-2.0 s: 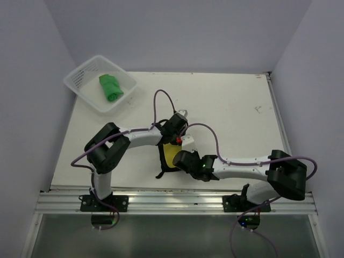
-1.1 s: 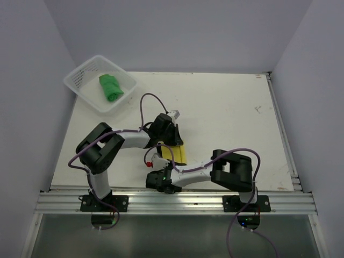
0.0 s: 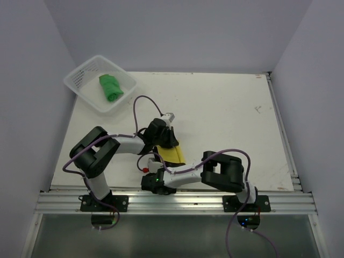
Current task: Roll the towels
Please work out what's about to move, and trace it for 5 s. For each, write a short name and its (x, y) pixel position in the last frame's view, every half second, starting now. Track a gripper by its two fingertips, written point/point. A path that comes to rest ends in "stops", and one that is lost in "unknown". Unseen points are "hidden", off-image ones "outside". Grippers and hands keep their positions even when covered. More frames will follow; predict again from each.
robot's left gripper: (177, 143)/(177, 143) (175, 140)/(175, 140) (175, 140)/(175, 140) (174, 141)/(174, 141) (174, 141)/(174, 141) (174, 141)/(174, 141) (174, 141)/(174, 141) (174, 141)/(174, 141) (171, 139)/(174, 139) (172, 132)/(176, 132) (177, 137)/(181, 138)
robot's right gripper: (182, 166)/(183, 164) (179, 172)/(182, 167) (190, 157)/(196, 155) (188, 159)/(193, 160) (181, 156)/(187, 159) (180, 158)/(185, 161) (181, 161)/(182, 161) stops

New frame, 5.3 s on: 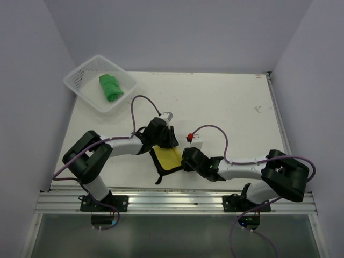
yellow towel with black trim: (167, 158) (167, 159) (166, 160) (164, 161) stops
robot's left gripper: (175, 143)/(178, 144) (174, 143)/(177, 144) (174, 143)/(177, 144) (169, 139)/(173, 139) (159, 142)/(161, 142) (157, 155)/(157, 155) (157, 152)/(157, 152) (157, 152)/(157, 152) (155, 149)/(158, 149) (166, 148)/(170, 148) (172, 149)/(176, 150)
robot's right gripper: (182, 162)/(183, 162) (182, 163)/(183, 163) (179, 165)/(179, 165) (177, 166)/(178, 166) (177, 166)/(178, 166) (177, 166)/(178, 166) (174, 168)/(175, 167) (174, 168)/(174, 167) (172, 167)/(173, 167) (172, 167)/(173, 167) (176, 167)/(177, 167)

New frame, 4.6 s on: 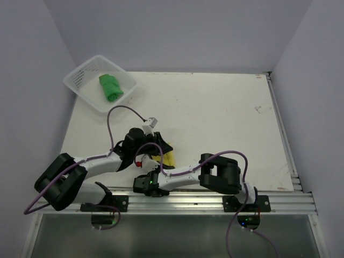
robot's left gripper: (169, 148)/(173, 148) (172, 150)/(176, 151) (170, 154)/(174, 155) (170, 154)/(173, 155) (169, 154)/(172, 154) (168, 153)/(172, 154) (167, 151)/(171, 152) (170, 149)/(173, 149) (175, 153)/(179, 153) (177, 151)/(180, 151) (174, 147)/(177, 147)
robot's right gripper: (173, 167)/(173, 167) (178, 168)/(178, 167) stops

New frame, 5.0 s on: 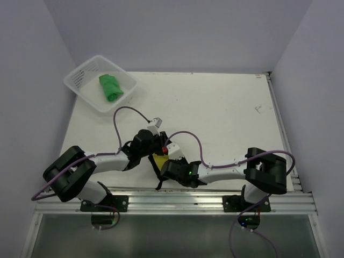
robot's left gripper: (174, 147)/(178, 147) (178, 151)/(181, 151) (174, 153)/(177, 153) (173, 154)/(177, 154) (172, 154)/(176, 155) (172, 154)/(176, 155) (172, 155)/(175, 155) (173, 153)/(176, 153) (172, 149)/(176, 149) (168, 148)/(172, 148) (162, 151)/(164, 151)
robot's right gripper: (179, 167)/(180, 167) (179, 167)/(180, 166) (179, 167)/(180, 166) (176, 168)/(185, 164) (183, 163)/(190, 163) (180, 168)/(186, 169) (178, 169)/(180, 170) stops

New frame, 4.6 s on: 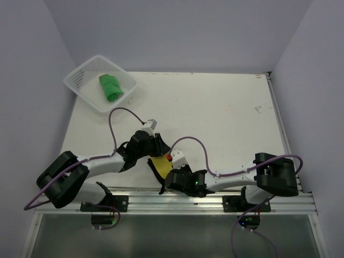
robot's left gripper: (166, 148)/(170, 148) (161, 155)/(162, 155) (158, 159)/(158, 159) (156, 157)/(156, 157) (157, 157)/(157, 157) (157, 157)/(157, 157) (156, 157)/(156, 157) (155, 156)/(158, 157) (158, 150)/(163, 151) (166, 150)/(170, 151) (165, 156)/(169, 157)
robot's right gripper: (180, 172)/(180, 172) (180, 171)/(180, 171) (180, 172)/(180, 171) (176, 172)/(176, 172) (173, 174)/(173, 173) (169, 174)/(169, 174) (168, 174)/(168, 174) (167, 173)/(167, 173) (167, 173)/(167, 173) (168, 172)/(168, 172) (173, 170)/(173, 170)

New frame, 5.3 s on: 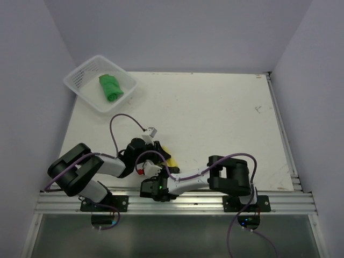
robot's left gripper: (166, 154)/(170, 155) (165, 155)/(169, 155) (164, 154)/(168, 155) (164, 154)/(168, 155) (164, 154)/(168, 155) (163, 154)/(168, 155) (165, 153)/(169, 153) (167, 152)/(171, 152) (160, 144)/(165, 145) (154, 158)/(154, 158) (153, 157)/(153, 157)

